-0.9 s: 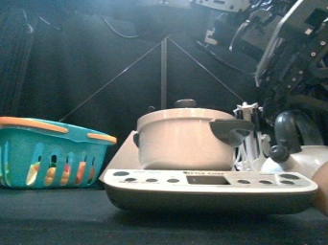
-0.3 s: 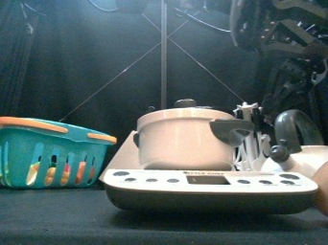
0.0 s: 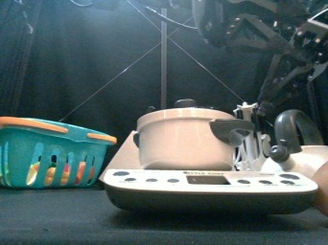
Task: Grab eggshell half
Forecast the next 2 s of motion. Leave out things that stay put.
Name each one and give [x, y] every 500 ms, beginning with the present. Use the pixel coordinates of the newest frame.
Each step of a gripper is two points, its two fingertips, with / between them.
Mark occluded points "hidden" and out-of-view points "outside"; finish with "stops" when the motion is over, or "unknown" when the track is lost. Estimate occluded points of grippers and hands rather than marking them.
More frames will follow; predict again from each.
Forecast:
left gripper: [301, 34]/[291, 56] [221, 44]/[217, 69] [162, 57]/[166, 83] [154, 57]/[158, 82] [146, 58]/[150, 82]
right gripper: [260, 113]/[311, 84] [260, 88]/[310, 65] [278, 98]/[324, 78] [287, 127]/[326, 114] [296, 156]/[326, 151]

